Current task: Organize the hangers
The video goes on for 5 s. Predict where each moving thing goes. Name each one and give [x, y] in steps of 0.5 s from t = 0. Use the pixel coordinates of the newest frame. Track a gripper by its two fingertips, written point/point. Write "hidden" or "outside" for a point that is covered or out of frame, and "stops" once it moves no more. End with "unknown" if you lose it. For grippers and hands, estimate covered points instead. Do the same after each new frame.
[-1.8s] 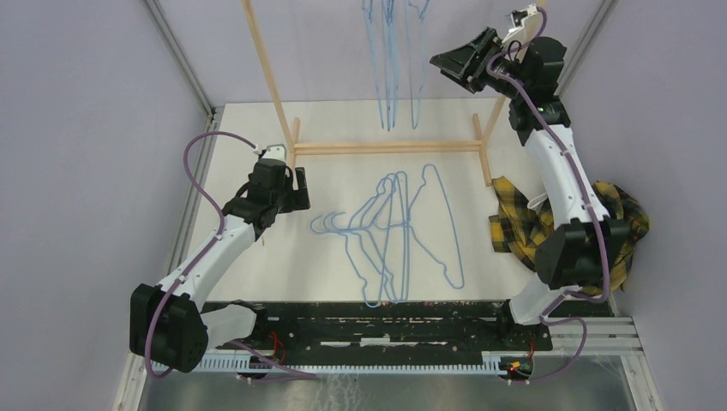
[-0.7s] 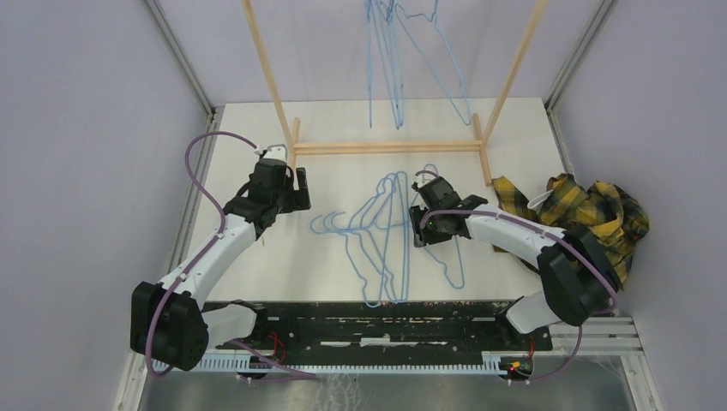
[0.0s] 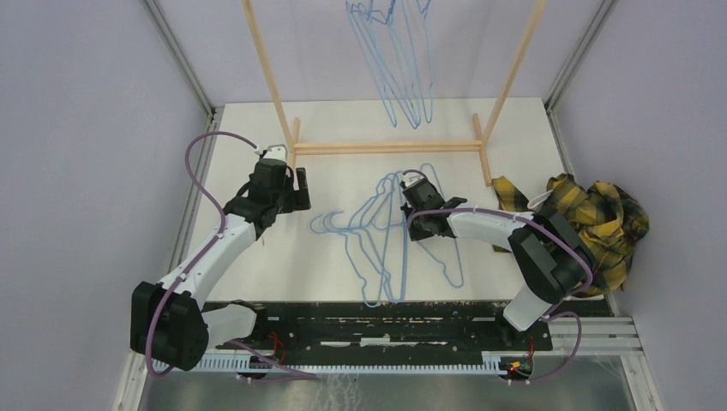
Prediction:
blue wire hanger: [434, 226] [438, 216] [454, 194] [467, 174] [471, 179] [475, 185] [478, 190] [472, 130] [461, 68] [462, 42] [461, 40]
robot's right gripper: [413, 235]/[413, 235] [419, 224]/[419, 224] [442, 191]/[442, 191] [455, 174]/[455, 174] [463, 158]/[463, 158] [455, 179]/[455, 179] [464, 193]/[464, 193] [467, 165]/[467, 165] [456, 66]/[456, 66] [458, 32]/[458, 32] [458, 31]/[458, 31]

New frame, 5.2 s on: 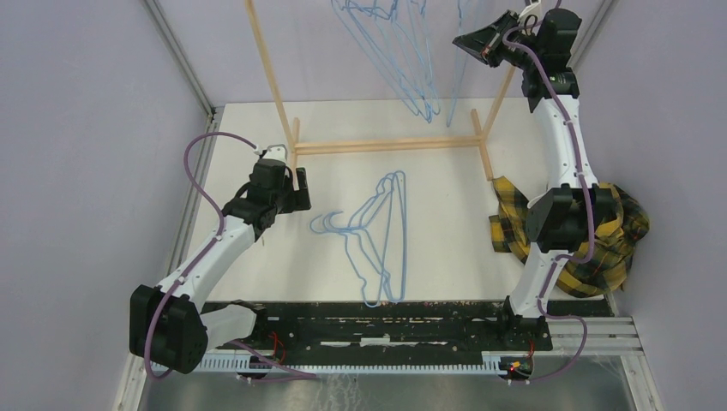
blue wire hanger: [460, 39] [462, 38] [465, 37] [463, 34] [462, 31] [463, 30] [457, 33] [464, 38] [443, 45] [460, 43] [472, 46]
blue wire hanger: [423, 36] [425, 36] [428, 36] [428, 35] [427, 34] [424, 34] [426, 34] [426, 37] [419, 43] [436, 43] [447, 43]
blue wire hanger: [406, 43] [409, 43] [412, 43] [413, 42] [408, 40] [405, 40] [410, 40] [412, 42] [407, 45] [417, 45] [431, 45]
blue wire hanger: [392, 44] [395, 44] [399, 44] [399, 42] [396, 41] [395, 41] [399, 41] [401, 43] [396, 47] [402, 48] [413, 46]
robot's right gripper: [457, 41]/[457, 41] [456, 51]/[456, 51] [463, 35]/[463, 35] [462, 25]/[462, 25] [461, 22]/[461, 22] [461, 24]/[462, 26] [474, 29]/[488, 45] [473, 34]/[491, 37] [372, 44]/[390, 39] [326, 34]/[352, 22] [322, 19]/[354, 7]

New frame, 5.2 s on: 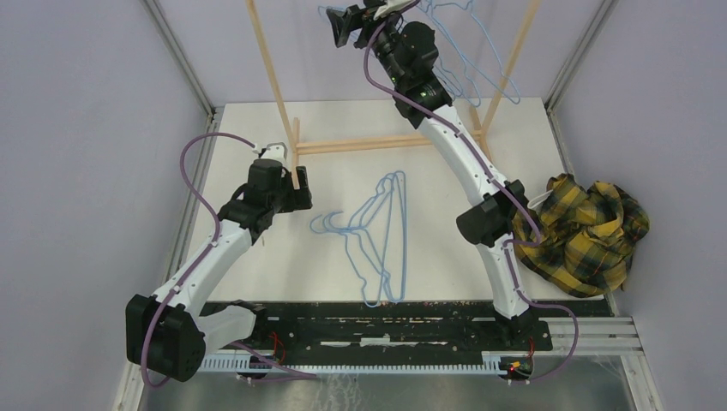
blue wire hanger: [477, 48] [495, 44] [515, 40] [531, 40] stops
blue wire hanger: [379, 235] [379, 235] [379, 235] [379, 235] [379, 235] [379, 235] [379, 235] [379, 235] [383, 229] [396, 200] [390, 146]
blue wire hanger: [452, 43] [480, 42] [509, 41] [523, 42] stops
blue wire hanger: [437, 44] [469, 43] [504, 41] [519, 43] stops
blue wire hanger: [418, 45] [457, 43] [499, 40] [516, 43] [515, 42] [514, 42] stops
blue wire hanger: [394, 45] [442, 42] [493, 39] [511, 42] [511, 41] [509, 41] [503, 43] stops
robot's right gripper: [330, 8]/outside outside [445, 3]/[479, 7] outside/[518, 5] [466, 9]/[499, 10] [399, 84]/[425, 72] [369, 230]/[382, 220] [367, 244]/[380, 236] [370, 237]/[370, 237] [384, 206]/[384, 206] [377, 145]/[377, 145]

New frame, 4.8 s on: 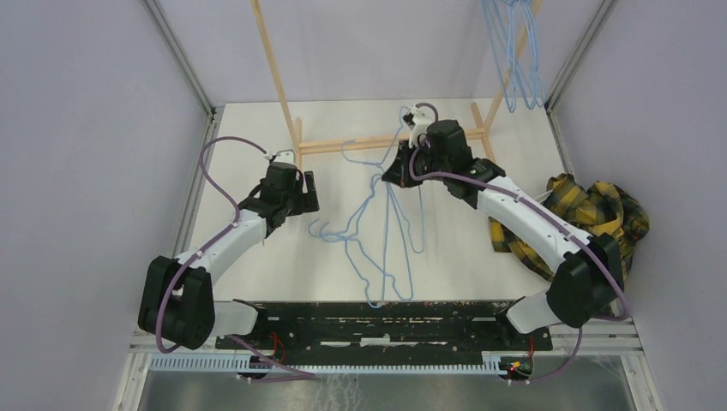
blue wire hanger: [394, 177] [383, 82] [391, 46] [403, 32] [424, 30] [443, 30] [434, 30] [441, 31] [451, 32] [444, 32] [436, 34]
robot's right gripper: [383, 178]/[383, 178] [371, 85]/[371, 85] [380, 36]/[380, 36] [394, 26]/[394, 26] [430, 24]/[430, 24] [446, 39]/[454, 49] [456, 65]/[480, 66] [364, 207]/[377, 199] [363, 259]/[373, 251] [357, 253]/[364, 248] [362, 246]/[362, 246]

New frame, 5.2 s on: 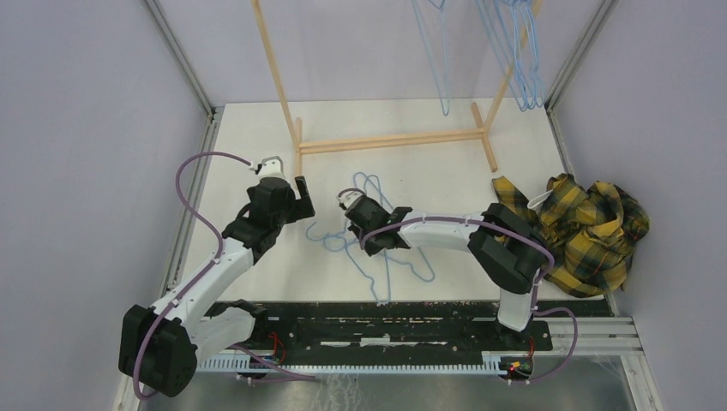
blue wire hanger: [433, 34] [435, 37] [443, 40] [448, 43] [442, 43] [446, 42] [447, 41] [443, 39] [434, 35] [437, 33] [445, 33]
blue wire hanger: [379, 233] [378, 177] [360, 113] [343, 56] [347, 45] [357, 31] [373, 27] [390, 29] [383, 42] [378, 46] [397, 39]
robot's right gripper: [370, 245]/[370, 245] [387, 201]/[387, 201] [352, 136]/[352, 136] [336, 58]/[336, 58] [337, 45]/[337, 45] [350, 23]/[350, 23] [370, 21]/[370, 21] [383, 18]/[385, 19] [382, 35]/[401, 42] [347, 112]/[371, 101] [360, 250]/[373, 238]

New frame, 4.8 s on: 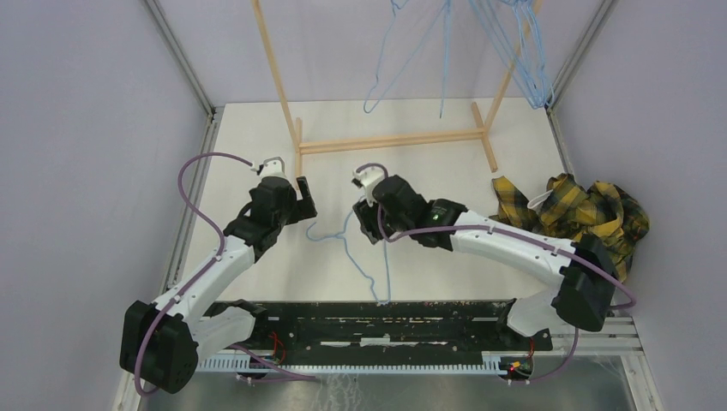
blue wire hanger: [402, 40] [388, 38] [394, 34] [388, 36] [380, 33] [399, 36] [385, 33] [401, 37] [385, 39] [396, 45] [390, 33]
blue wire hanger: [362, 238] [362, 238] [362, 238] [360, 236] [371, 232] [371, 232] [371, 232] [371, 231] [367, 227] [376, 217] [364, 221]
robot's left gripper: [281, 209]/[312, 202] [270, 212]/[298, 199] [265, 210]/[292, 196] [262, 211]/[289, 197] [258, 209]/[286, 195] [261, 213]/[288, 198] [261, 214]/[289, 200] [262, 215]/[289, 201] [261, 216]/[288, 202] [280, 222]/[303, 208] [292, 214]/[310, 200]
robot's right gripper: [362, 229]/[376, 218] [354, 261]/[365, 251] [344, 260]/[351, 253] [348, 252]/[348, 252] [369, 206]/[369, 206] [348, 242]/[359, 236] [351, 248]/[364, 238] [349, 241]/[357, 234] [353, 233]/[353, 233] [358, 217]/[358, 217] [347, 221]/[347, 221]

